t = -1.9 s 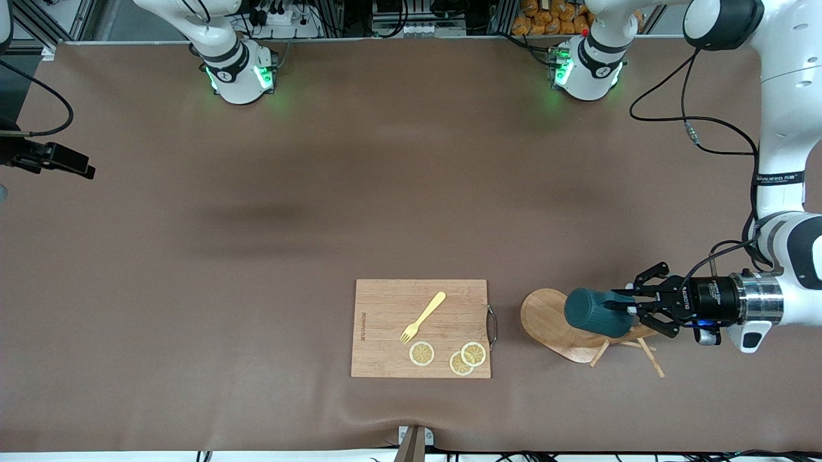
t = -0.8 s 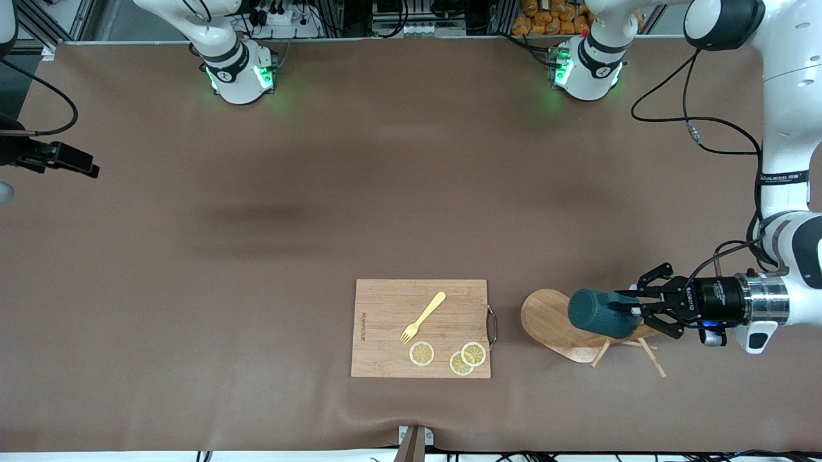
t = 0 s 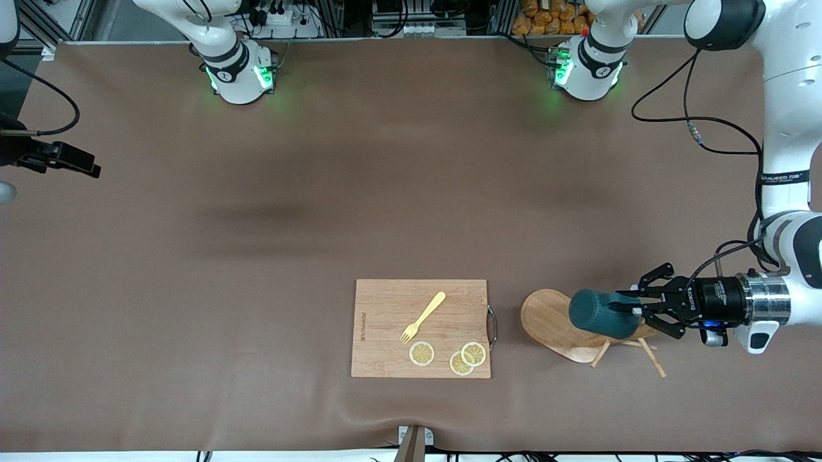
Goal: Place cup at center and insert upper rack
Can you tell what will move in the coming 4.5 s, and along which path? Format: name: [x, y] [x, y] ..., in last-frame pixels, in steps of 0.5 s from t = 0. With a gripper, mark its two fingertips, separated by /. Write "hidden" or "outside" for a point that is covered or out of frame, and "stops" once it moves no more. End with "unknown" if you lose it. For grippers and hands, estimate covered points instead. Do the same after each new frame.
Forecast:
robot's left gripper: [617, 307]/[616, 297] [621, 316]/[617, 287] [637, 320]/[629, 272] [640, 271]/[643, 232] [655, 216]/[683, 193] [664, 206]/[708, 188] [670, 195]/[717, 177] [671, 186]/[719, 168] [690, 190]/[740, 177] [686, 177]/[736, 165]
robot's right gripper: [48, 168]/[97, 172] [49, 167]/[98, 171] [51, 166]/[100, 170] [51, 164]/[100, 167] [48, 161]/[98, 165] [46, 161]/[96, 165] [55, 157]/[105, 160] [63, 159]/[112, 161] stops

